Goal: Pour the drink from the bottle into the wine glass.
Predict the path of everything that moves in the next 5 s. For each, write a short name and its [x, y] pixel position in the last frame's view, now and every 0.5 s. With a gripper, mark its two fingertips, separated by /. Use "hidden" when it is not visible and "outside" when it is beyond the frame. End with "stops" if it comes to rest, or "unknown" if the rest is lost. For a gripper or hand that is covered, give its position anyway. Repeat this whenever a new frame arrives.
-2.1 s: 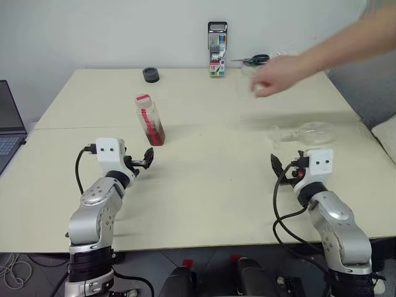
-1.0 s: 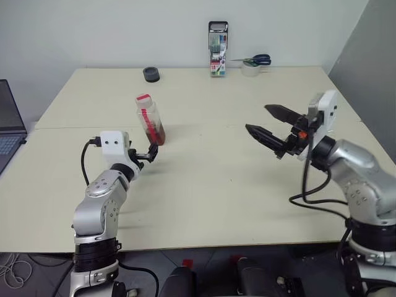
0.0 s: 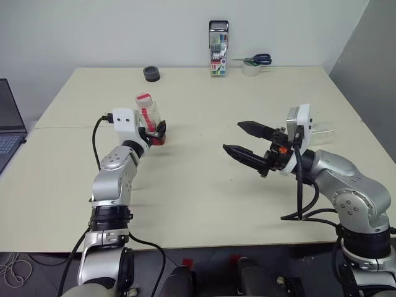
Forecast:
clear bottle with red drink: [150, 122] [150, 122] [150, 122] [150, 122] [152, 123] [155, 124] [155, 124] [155, 124] [167, 124] [179, 125] [205, 131]
white bottle cap with red stripe: [144, 100] [144, 100] [144, 100] [144, 100] [146, 101] [149, 102] [149, 102] [149, 102] [163, 102] [176, 102] [206, 109]
left gripper: [131, 119]/[165, 120] [133, 111]/[167, 112] [133, 106]/[165, 106] [137, 105]/[158, 104] [136, 108]/[162, 108] [134, 112]/[168, 114] [138, 111]/[166, 113] [142, 110]/[163, 111] [156, 109]/[177, 112] [171, 108]/[190, 114] [204, 115]/[218, 125]
right gripper: [223, 146]/[238, 123] [224, 147]/[239, 125] [224, 145]/[241, 124] [223, 143]/[240, 122] [223, 136]/[241, 117] [223, 128]/[242, 110] [222, 129]/[240, 111] [222, 129]/[240, 111] [219, 127]/[237, 109] [216, 126]/[234, 107] [211, 121]/[231, 103]

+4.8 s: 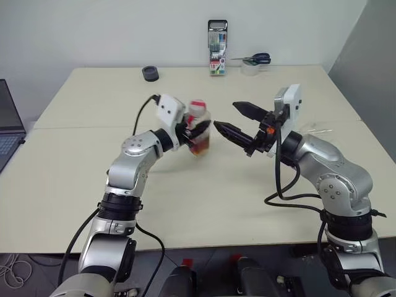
clear bottle with red drink: [198, 129] [217, 135] [223, 137] [222, 137] [222, 137] [223, 137] [231, 141] [225, 140] [228, 140] [227, 140] [233, 145]
white bottle cap with red stripe: [197, 107] [218, 112] [224, 116] [223, 116] [223, 115] [225, 115] [234, 116] [226, 115] [229, 114] [229, 115] [235, 120]
left gripper: [194, 112]/[211, 121] [219, 120]/[229, 132] [229, 121]/[237, 134] [228, 120]/[236, 134] [228, 120]/[236, 134] [229, 120]/[237, 134] [242, 124]/[247, 142] [235, 123]/[240, 139] [236, 123]/[243, 138] [236, 123]/[243, 139] [243, 128]/[249, 144]
right gripper: [213, 122]/[233, 103] [208, 119]/[229, 102] [215, 106]/[225, 100] [217, 104]/[223, 100] [213, 113]/[228, 103] [214, 114]/[226, 105] [223, 120]/[227, 106] [238, 140]/[247, 122] [218, 118]/[243, 101] [215, 118]/[230, 106] [225, 127]/[231, 111]

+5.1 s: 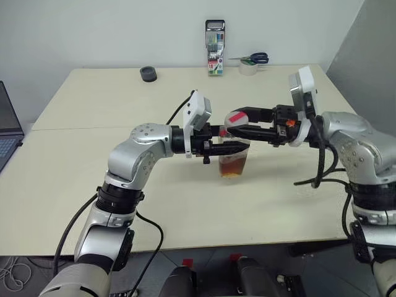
clear bottle with red drink: [235, 146] [228, 137] [230, 134] stops
white bottle cap with red stripe: [236, 121] [230, 112] [231, 108] [231, 108] [231, 108] [231, 108] [232, 107] [231, 107] [231, 107] [232, 107] [234, 105]
left gripper: [245, 129]/[250, 145] [237, 120]/[244, 135] [239, 118]/[246, 133] stops
right gripper: [227, 129]/[231, 112] [238, 152]/[245, 126] [218, 114]/[243, 95] [222, 118]/[242, 96] [229, 122]/[243, 99] [235, 126]/[243, 101] [231, 117]/[246, 93] [234, 113]/[252, 91] [236, 111]/[256, 90] [226, 113]/[243, 93] [219, 109]/[234, 92]

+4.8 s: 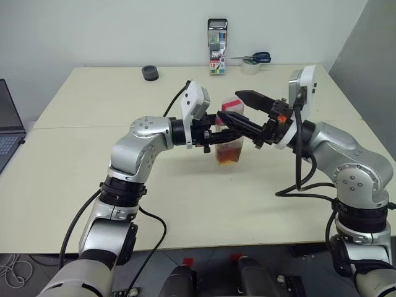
clear bottle with red drink: [230, 134] [232, 132] [232, 135] [232, 136] [233, 135] [217, 124] [180, 106] [158, 114] [137, 123] [132, 125] [137, 124]
white bottle cap with red stripe: [233, 106] [235, 103] [275, 131] [292, 151] [295, 165] [295, 166] [296, 166] [296, 166] [296, 166] hidden hidden
left gripper: [239, 116]/[246, 132] [241, 114]/[248, 130] [241, 118]/[247, 133] [242, 118]/[248, 134] [243, 118]/[249, 133] [221, 107]/[232, 119] [172, 93]/[192, 97] [146, 102]/[171, 105] [120, 112]/[149, 113] [110, 129]/[145, 131] [140, 146]/[168, 159]
right gripper: [217, 112]/[235, 92] [223, 105]/[233, 93] [266, 132]/[279, 126] [280, 150]/[298, 147] [275, 161]/[301, 158] [259, 150]/[280, 135] [240, 138]/[254, 110] [231, 135]/[245, 108] [222, 133]/[237, 106] [223, 141]/[239, 119] [252, 158]/[273, 150]

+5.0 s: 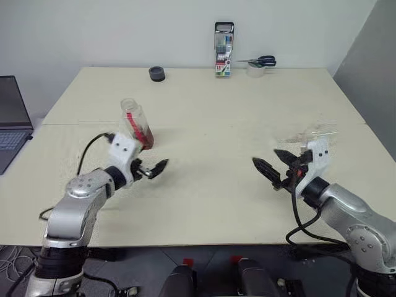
clear bottle with red drink: [137, 124] [130, 126] [128, 127] [127, 127] [126, 127] [127, 127] [128, 127] [122, 128] stops
white bottle cap with red stripe: hidden [295, 166] [293, 165] [292, 164] [291, 164] hidden hidden [286, 163] stops
clear wine glass: [308, 136] [303, 134] [301, 133] [299, 133] [297, 132] [288, 132] [280, 132] [252, 118] [224, 109] [215, 113] [215, 118]
left gripper: [140, 146]/[168, 159] [200, 141]/[213, 167] [203, 141]/[214, 168] [206, 142]/[216, 169] [209, 142]/[217, 169] [207, 138]/[216, 165] [205, 133]/[214, 160] [179, 117]/[193, 143] [160, 131]/[180, 151] [154, 149]/[176, 164] [152, 150]/[174, 165]
right gripper: [252, 158]/[273, 150] [279, 121]/[290, 137] [281, 123]/[290, 137] [284, 125]/[289, 136] [283, 128]/[287, 134] [273, 136]/[279, 138] [264, 143]/[271, 141] [239, 131]/[246, 130] [214, 122]/[221, 121] [207, 126]/[214, 124] [206, 132]/[217, 128]

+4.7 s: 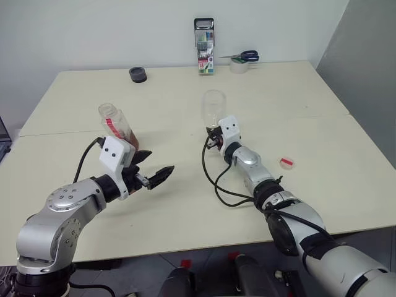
clear bottle with red drink: [119, 129] [119, 129] [119, 129] [124, 128] [129, 126] [131, 126] [131, 126] [130, 126] [131, 124] [147, 112] [169, 97]
clear wine glass: [214, 117] [215, 118] [216, 119] [219, 120] [224, 121] stops
left gripper: [152, 152]/[174, 166] [152, 149]/[174, 164] [151, 147]/[173, 162] [130, 144]/[156, 153] [104, 143]/[135, 146] [98, 136]/[132, 136] [109, 126]/[141, 128] [116, 122]/[145, 125] [126, 121]/[143, 125] [141, 110]/[156, 115] [166, 92]/[176, 102]
right gripper: [207, 128]/[214, 126] [205, 135]/[219, 130] [204, 141]/[224, 133] [216, 154]/[231, 138] [226, 169]/[235, 141] [224, 169]/[234, 141] [224, 165]/[234, 138] [222, 160]/[234, 133] [221, 155]/[234, 129] [223, 147]/[239, 121] [222, 135]/[241, 112]

